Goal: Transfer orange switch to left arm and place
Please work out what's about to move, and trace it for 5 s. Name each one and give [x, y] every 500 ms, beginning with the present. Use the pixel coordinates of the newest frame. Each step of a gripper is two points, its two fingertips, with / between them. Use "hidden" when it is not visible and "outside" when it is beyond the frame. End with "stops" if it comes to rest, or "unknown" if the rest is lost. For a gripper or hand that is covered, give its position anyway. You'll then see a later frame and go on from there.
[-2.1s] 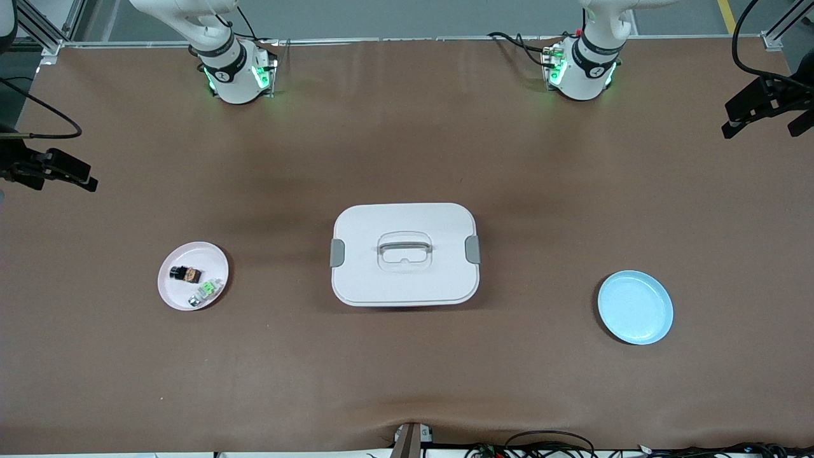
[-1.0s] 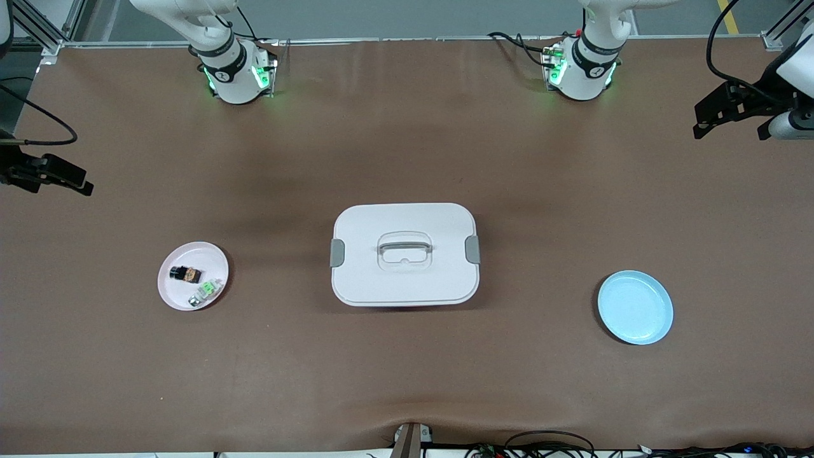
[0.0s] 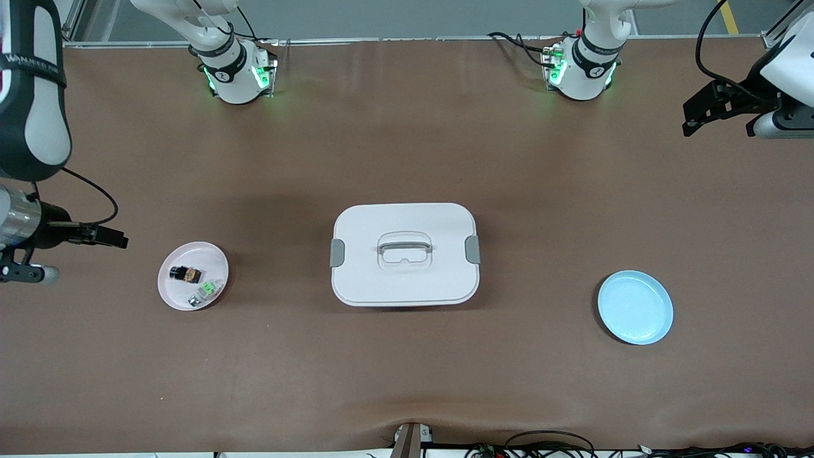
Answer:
robot's right gripper: [82, 239]/[124, 243] [112, 255]/[148, 260] [139, 266]/[171, 272] [157, 272]/[187, 278] [166, 274]/[196, 281] [163, 275]/[194, 279] [166, 274]/[197, 278] [167, 273]/[198, 277] [173, 273]/[196, 276] [173, 270]/[196, 273] [177, 264]/[200, 273]

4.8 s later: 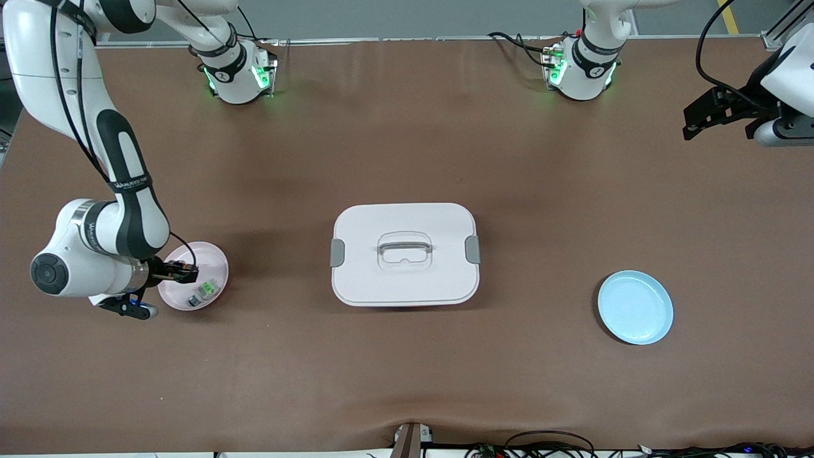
orange and black switch: [184, 270] [207, 265] [239, 258] [288, 245] [338, 231] [402, 225] [420, 227] [435, 229] [451, 230] [454, 230] [457, 230]
robot's left gripper: [687, 136]/[744, 134] [684, 140]/[740, 139] [682, 142]/[738, 141] [661, 142]/[715, 145] [610, 163]/[661, 173] [558, 196]/[604, 209] [517, 208]/[557, 224] [465, 208]/[501, 220] [456, 214]/[489, 225] [447, 216]/[475, 225] [452, 219]/[466, 224]
robot's right gripper: [171, 267]/[194, 273] [196, 255]/[217, 268] [230, 247]/[249, 266] [284, 232]/[299, 258] [337, 214]/[349, 244] [403, 207]/[410, 240] [425, 200]/[432, 234] [448, 207]/[453, 241] [453, 207]/[456, 242] [462, 207]/[466, 241] [462, 207]/[465, 242]

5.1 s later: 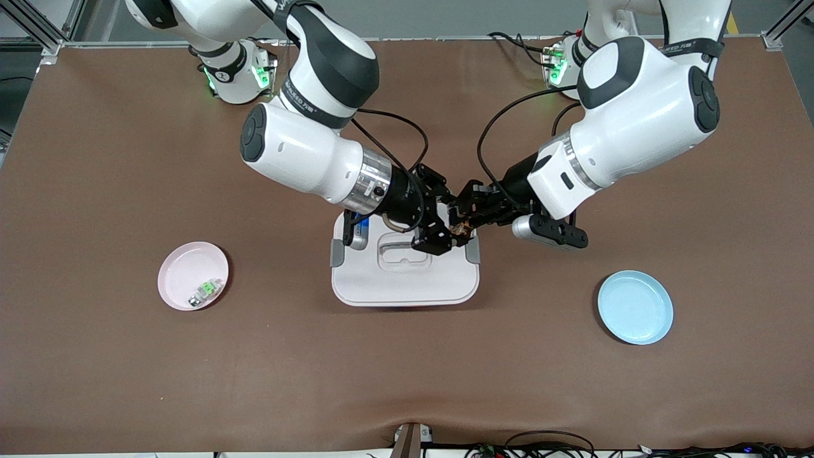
orange and black switch: [458, 230] [458, 232] [467, 237] [521, 257] [573, 277] [617, 290] [652, 290] [653, 296] [647, 304] [633, 306] [635, 305]
robot's left gripper: [452, 219]/[466, 224] [452, 220]/[466, 224] [460, 225]/[474, 228] [510, 249]/[525, 251] [566, 268]/[582, 268] [612, 282]/[628, 286] [652, 280]/[666, 288] [669, 284]/[679, 295] [652, 296]/[659, 309] [635, 300]/[638, 314] [636, 300]/[638, 313]
robot's right gripper: [462, 207]/[465, 242] [461, 205]/[464, 244] [454, 204]/[457, 250] [392, 207]/[408, 248] [314, 217]/[340, 250] [251, 224]/[285, 247] [193, 243]/[236, 247] [152, 253]/[197, 254] [117, 262]/[162, 262] [74, 255]/[123, 254] [55, 236]/[105, 237]

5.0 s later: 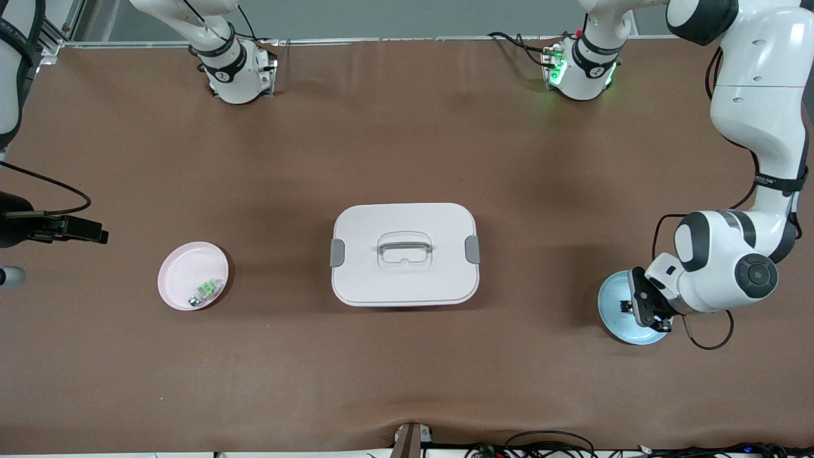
robot's left gripper: [636, 300]/[638, 313] [635, 299]/[637, 312] [634, 294]/[637, 314] [645, 295]/[657, 331] [664, 293]/[698, 324] [678, 284]/[726, 295] [692, 250]/[741, 246] [709, 217]/[764, 212] [685, 176]/[741, 174] [689, 152]/[744, 151] [685, 145]/[740, 145]
robot's right gripper: [54, 238]/[105, 238] [46, 233]/[96, 235] [41, 227]/[91, 229] [55, 213]/[104, 214] [43, 200]/[92, 203] [44, 199]/[93, 201] [47, 198]/[95, 200] [46, 188]/[94, 190] [51, 188]/[99, 189] stops

